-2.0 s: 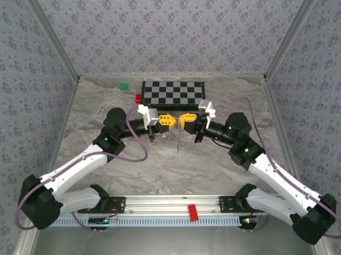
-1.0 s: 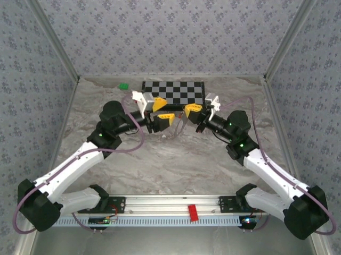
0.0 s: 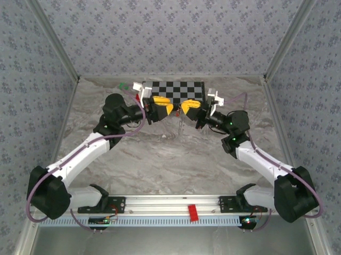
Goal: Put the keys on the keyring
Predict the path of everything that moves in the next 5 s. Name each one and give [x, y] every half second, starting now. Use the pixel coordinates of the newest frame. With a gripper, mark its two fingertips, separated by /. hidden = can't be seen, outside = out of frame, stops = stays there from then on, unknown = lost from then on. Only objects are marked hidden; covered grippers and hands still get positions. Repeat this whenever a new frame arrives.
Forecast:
metal keyring disc with small rings: [180, 123] [178, 123] [177, 125] [181, 126] [179, 130] [178, 134] [177, 138] [176, 141] [173, 140] [176, 134] [178, 129]
red-headed key: [177, 113] [176, 114] [175, 116] [176, 117] [176, 123] [175, 126] [173, 130] [172, 132] [172, 131] [173, 125] [175, 118]
robot's left gripper: [169, 101]/[172, 105] [173, 103]/[176, 107] [176, 105]/[177, 108] [177, 108]/[177, 108] [177, 115]/[177, 115] [176, 123]/[176, 123] [176, 125]/[176, 125] [176, 126]/[176, 126] [174, 116]/[176, 121] [167, 107]/[170, 112] [173, 110]/[175, 115]
robot's right gripper: [183, 104]/[183, 104] [181, 105]/[181, 105] [179, 107]/[179, 107] [180, 108]/[180, 107] [186, 113]/[188, 110] [180, 123]/[182, 120] [179, 127]/[181, 124] [177, 128]/[177, 128] [177, 126]/[177, 126] [180, 114]/[180, 114] [179, 113]/[179, 113]

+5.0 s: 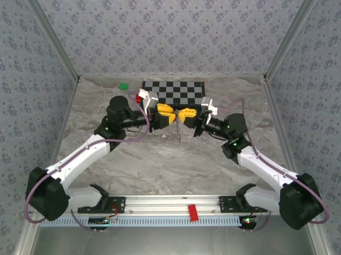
metal keyring disc with small rings: [178, 129] [179, 129] [181, 127] [179, 128] [178, 128] [177, 129] [177, 129] [177, 131] [177, 135] [177, 137] [177, 139]
red-headed key: [175, 118] [175, 118] [176, 119] [176, 119] [175, 120] [174, 121] [175, 121] [174, 124] [173, 128] [173, 131] [173, 132]
robot's left gripper: [172, 110]/[175, 115] [177, 117]/[177, 118] [179, 121]/[180, 124] [172, 113]/[174, 119] [172, 109]/[175, 114] [175, 109]/[177, 113] [176, 111]/[177, 113] [176, 113]/[176, 113] [174, 118]/[174, 118] [175, 122]/[175, 122] [175, 124]/[175, 124]
robot's right gripper: [179, 113]/[179, 113] [180, 113]/[180, 113] [180, 112]/[180, 112] [181, 111]/[181, 111] [180, 113]/[180, 113] [179, 114]/[179, 114] [179, 113]/[179, 113] [180, 115]/[181, 112] [185, 118]/[188, 114] [179, 122]/[182, 117] [177, 125]/[179, 122]

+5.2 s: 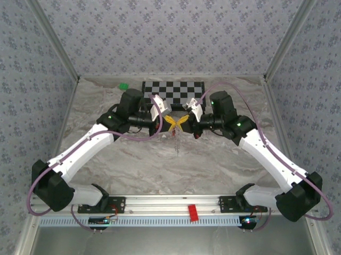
metal keyring disc with small rings: [177, 140] [176, 137] [175, 131] [176, 125] [177, 125] [179, 126] [181, 127] [182, 128] [181, 129] stops
red-headed key: [174, 132] [173, 130] [173, 122] [173, 117] [173, 117] [174, 118] [175, 119] [175, 119] [175, 119] [175, 123] [174, 124]
robot's left gripper: [175, 124]/[175, 124] [174, 121]/[175, 124] [172, 114]/[174, 119] [172, 113]/[174, 118] [166, 107]/[168, 111] [171, 112]/[173, 117] [176, 119]/[177, 122] [179, 123]/[179, 123] [177, 121]/[179, 125] [169, 110]/[171, 114] [173, 111]/[175, 115]
robot's right gripper: [177, 124]/[177, 124] [177, 124]/[177, 124] [179, 117]/[179, 117] [180, 112]/[180, 112] stops

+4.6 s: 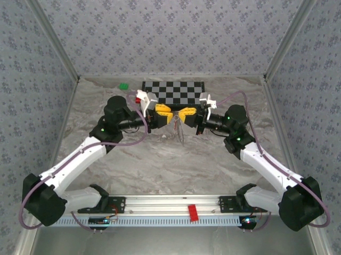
metal keyring disc with small rings: [180, 130] [180, 130] [180, 130] [180, 130] [177, 134] [178, 138] [177, 141] [176, 143] [176, 141] [176, 137] [177, 133]
red-headed key: [175, 124] [174, 124] [175, 124] [174, 125] [173, 130] [173, 133] [173, 135] [172, 136] [172, 135] [173, 128] [175, 121]
robot's left gripper: [170, 110]/[172, 114] [174, 111]/[176, 115] [176, 113]/[177, 114] [177, 114]/[177, 114] [175, 118]/[175, 118] [176, 126]/[176, 126] [176, 128]/[176, 128] [176, 129]/[176, 129] [175, 124]/[177, 128] [172, 117]/[174, 123] [174, 117]/[176, 121]
robot's right gripper: [179, 113]/[179, 113] [179, 114]/[179, 114] [178, 114]/[178, 114] [178, 115]/[179, 114] [182, 119]/[185, 114] [180, 124]/[183, 120] [178, 129]/[181, 125] [177, 131]/[178, 129] [177, 130]/[177, 130] [179, 120]/[179, 120] [179, 116]/[179, 116]

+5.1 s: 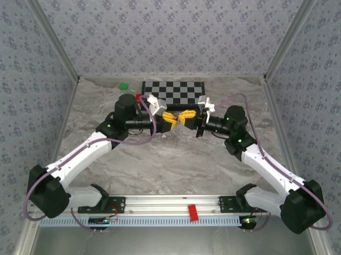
metal keyring disc with small rings: [177, 132] [185, 131] [180, 132] [178, 132] [177, 132] [178, 133] [177, 135] [177, 139] [177, 143] stops
red-headed key: [175, 120] [177, 124] [175, 122] [175, 123] [174, 125] [174, 125] [173, 128] [173, 133] [173, 136] stops
robot's left gripper: [176, 119]/[177, 122] [178, 124]/[178, 124] [177, 124]/[178, 127] [171, 111]/[173, 117] [175, 113]/[177, 117] [177, 116]/[177, 116] [176, 120]/[176, 120] [175, 126]/[175, 126] [175, 128]/[175, 128] stops
robot's right gripper: [179, 116]/[179, 116] [180, 116]/[180, 116] [180, 116]/[180, 116] [180, 116]/[180, 116] [179, 118]/[179, 118] [179, 118]/[179, 118] [183, 122]/[184, 118] [180, 124]/[183, 119] [179, 128]/[181, 123] [178, 130]/[179, 128] [178, 130]/[178, 130]

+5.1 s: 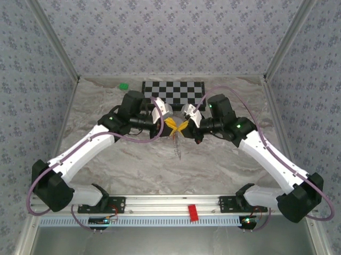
metal keyring disc with small rings: [177, 144] [180, 134] [183, 131] [180, 132] [183, 131] [183, 132] [178, 133] [175, 136] [174, 136] [178, 139] [177, 139]
red-headed key: [174, 136] [174, 126] [176, 121] [176, 120] [177, 123] [178, 125] [176, 125] [174, 124] stops
robot's left gripper: [175, 125]/[176, 129] [170, 117]/[172, 123] [176, 120]/[179, 127] [176, 116]/[178, 120] [178, 122]/[178, 122] [180, 127]/[180, 127] [175, 123]/[175, 123] stops
robot's right gripper: [178, 130]/[178, 130] [180, 120]/[180, 120] [180, 116]/[180, 116] [180, 117]/[180, 117] [180, 117]/[180, 117] [180, 118]/[180, 118] [181, 118]/[181, 118] [179, 123]/[179, 123] [182, 124]/[182, 124] [183, 124]/[183, 124] [184, 126]/[190, 119]

